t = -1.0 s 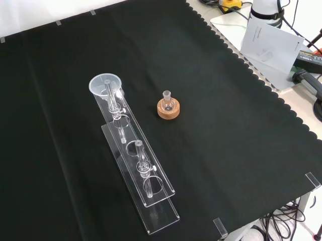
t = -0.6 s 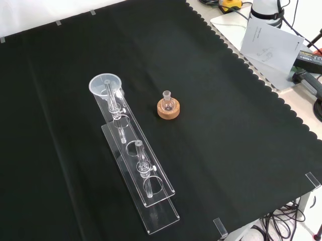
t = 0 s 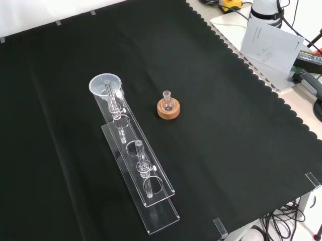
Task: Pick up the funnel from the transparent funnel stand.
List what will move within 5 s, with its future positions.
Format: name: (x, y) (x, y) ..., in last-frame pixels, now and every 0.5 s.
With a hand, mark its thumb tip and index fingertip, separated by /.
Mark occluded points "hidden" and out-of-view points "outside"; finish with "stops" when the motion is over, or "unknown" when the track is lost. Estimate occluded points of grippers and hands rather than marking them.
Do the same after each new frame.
robot hand: outside outside outside (130, 32)/(86, 21) (132, 37)/(84, 27) (134, 61)/(84, 57) (137, 73)/(85, 73) (134, 79)/(84, 81) (133, 84)/(83, 88) (132, 87)/(83, 92) (131, 90)/(82, 95)

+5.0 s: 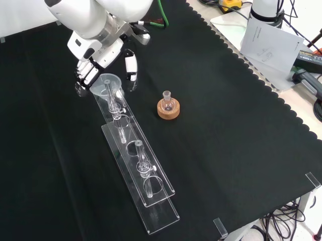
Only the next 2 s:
translucent plastic funnel: (106, 87) (106, 87) (107, 87) (108, 81) (109, 66)
robot hand: (131, 90)/(82, 95) (128, 91)/(84, 96) (126, 91)/(85, 95) (127, 86)/(87, 87) (129, 73)/(86, 70)

